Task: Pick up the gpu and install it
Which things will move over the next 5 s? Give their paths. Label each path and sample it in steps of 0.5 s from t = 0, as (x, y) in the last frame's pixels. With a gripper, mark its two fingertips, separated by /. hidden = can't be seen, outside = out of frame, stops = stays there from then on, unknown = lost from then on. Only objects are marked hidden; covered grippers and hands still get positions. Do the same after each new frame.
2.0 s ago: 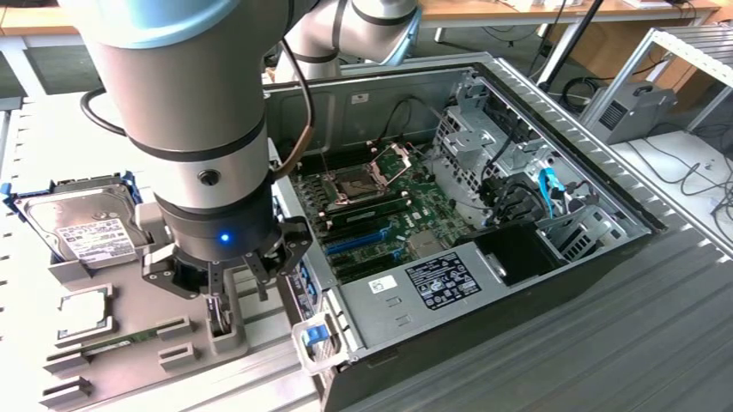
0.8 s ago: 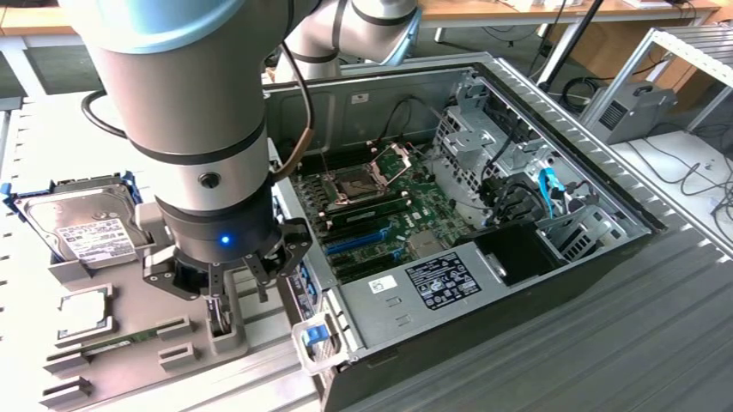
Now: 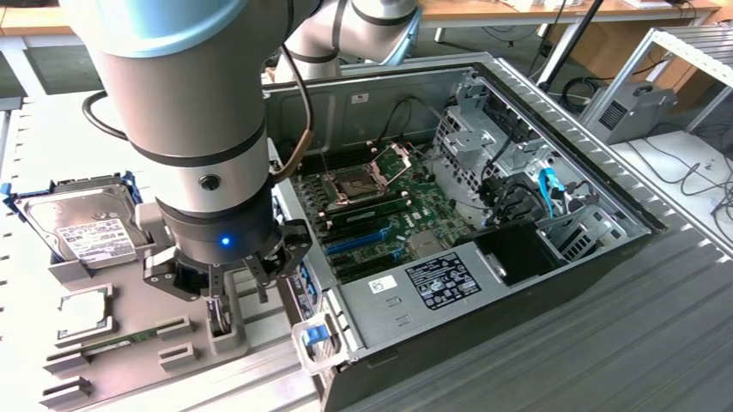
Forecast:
gripper: (263, 295)/(231, 304) (263, 296)/(231, 304) (263, 297)/(231, 305) (263, 297)/(231, 306) (262, 298)/(230, 306) (261, 298)/(229, 307) (259, 300)/(227, 308) (256, 299)/(224, 307) (249, 291)/(217, 299) (244, 287)/(212, 295) (241, 285)/(210, 293)

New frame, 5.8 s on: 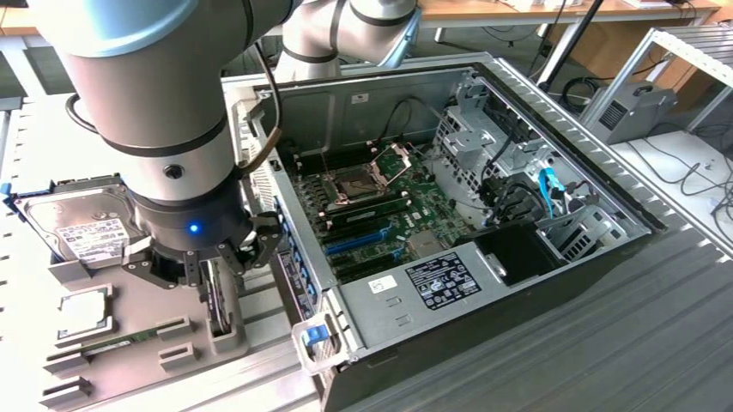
gripper: (240, 286)/(209, 294) (240, 287)/(209, 295) (240, 288)/(209, 296) (240, 289)/(209, 297) (239, 290)/(208, 299) (238, 292)/(208, 300) (238, 293)/(207, 301) (238, 293)/(207, 301) (236, 290)/(206, 298) (232, 283)/(202, 291) (227, 274)/(197, 282)

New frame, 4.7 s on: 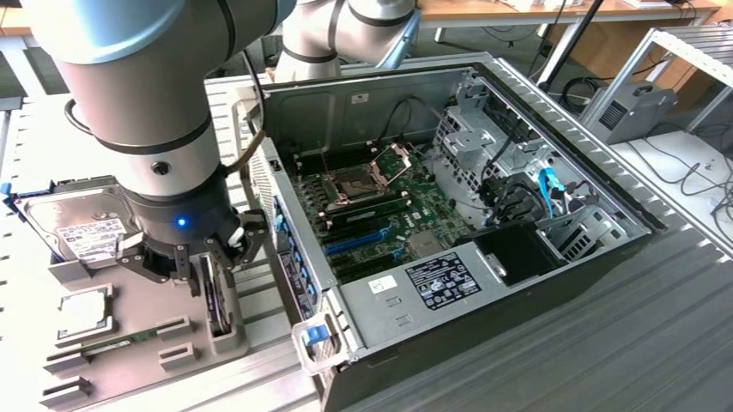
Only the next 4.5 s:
gripper: (230, 279)/(200, 287) (225, 271)/(196, 278) (223, 265)/(193, 272) (221, 263)/(193, 269) stops

